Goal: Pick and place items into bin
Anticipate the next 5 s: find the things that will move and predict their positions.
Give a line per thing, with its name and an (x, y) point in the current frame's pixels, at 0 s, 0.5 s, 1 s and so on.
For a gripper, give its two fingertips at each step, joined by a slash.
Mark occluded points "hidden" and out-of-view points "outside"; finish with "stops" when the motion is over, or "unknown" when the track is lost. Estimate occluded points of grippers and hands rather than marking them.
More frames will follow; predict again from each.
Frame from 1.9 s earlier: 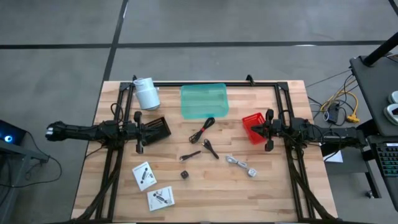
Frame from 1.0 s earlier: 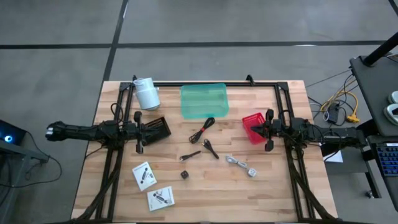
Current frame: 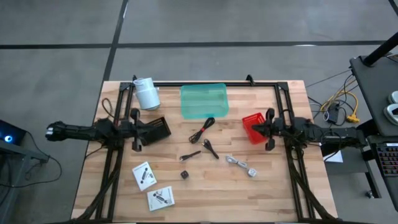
white coiled cable: (237, 162) (237, 162) (237, 162) (237, 162) (237, 162) (237, 162) (237, 162) (230, 152) (223, 139) (219, 117) (218, 105)
robot's left gripper: (157, 127)/(157, 127) (154, 122)/(154, 123) (162, 122)/(163, 130) stops
robot's right gripper: (251, 126)/(251, 126) (255, 121)/(255, 120) (244, 132)/(244, 125) (236, 148)/(235, 141) (233, 161)/(234, 155) (234, 163)/(235, 158) (235, 162)/(236, 158) (233, 157)/(233, 156) (221, 139)/(222, 138) (216, 112)/(216, 111) (215, 97)/(215, 96)

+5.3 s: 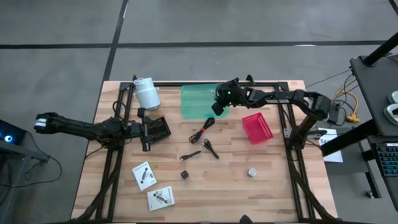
black cable with red tie: (202, 130) (202, 130) (202, 130) (202, 130) (202, 130) (202, 130) (202, 130) (203, 128) (203, 109) (205, 97) (204, 92)
robot's right gripper: (215, 99)/(216, 98) (214, 99)/(216, 96) (207, 132)/(204, 128) (200, 139)/(197, 132) (198, 145)/(194, 136) (194, 142)/(190, 135) (196, 140)/(195, 136) (196, 136)/(196, 136) (195, 112)/(195, 112) (197, 96)/(197, 96) (197, 93)/(197, 92)

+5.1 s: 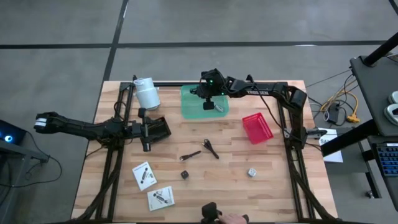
black cable with red tie: (204, 91) (203, 94) (201, 99) stops
black coiled cable: (211, 149) (211, 149) (211, 149) (211, 149) (211, 149) (211, 149) (211, 149) (211, 149) (204, 149) (200, 116) (207, 105)
robot's right gripper: (196, 92)/(196, 92) (196, 93)/(196, 90) (196, 93)/(196, 90) (203, 129)/(203, 123) (213, 151)/(214, 144) (214, 155)/(215, 149) (216, 157)/(217, 151) (217, 156)/(218, 153) (213, 151)/(213, 151) (210, 118)/(210, 118) (215, 101)/(215, 100)

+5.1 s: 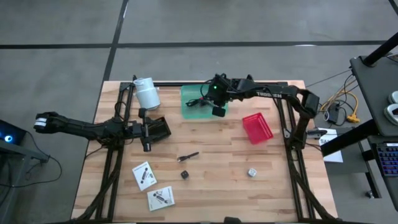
thin black bundled cable: (188, 157) (188, 157) (188, 157) (188, 157) (188, 157) (188, 156) (188, 156) (190, 140) (196, 106) (202, 94) (209, 105)
robot's right gripper: (214, 101)/(214, 99) (202, 123)/(201, 119) (198, 154)/(194, 149) (196, 157)/(193, 151) (193, 157)/(190, 152) (195, 155)/(193, 151) (196, 153)/(196, 152) (196, 146)/(195, 145) (205, 103)/(205, 103) (210, 97)/(210, 97) (210, 102)/(210, 102)

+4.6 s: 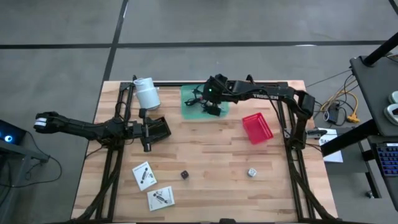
thin black bundled cable: (203, 94) (210, 108) stops
robot's right gripper: (211, 96)/(211, 96) (210, 102)/(210, 102) (209, 102)/(209, 101) (211, 106)/(211, 101) (225, 136)/(225, 128) (239, 164)/(240, 154) (250, 173)/(254, 164) (250, 175)/(254, 167) stops

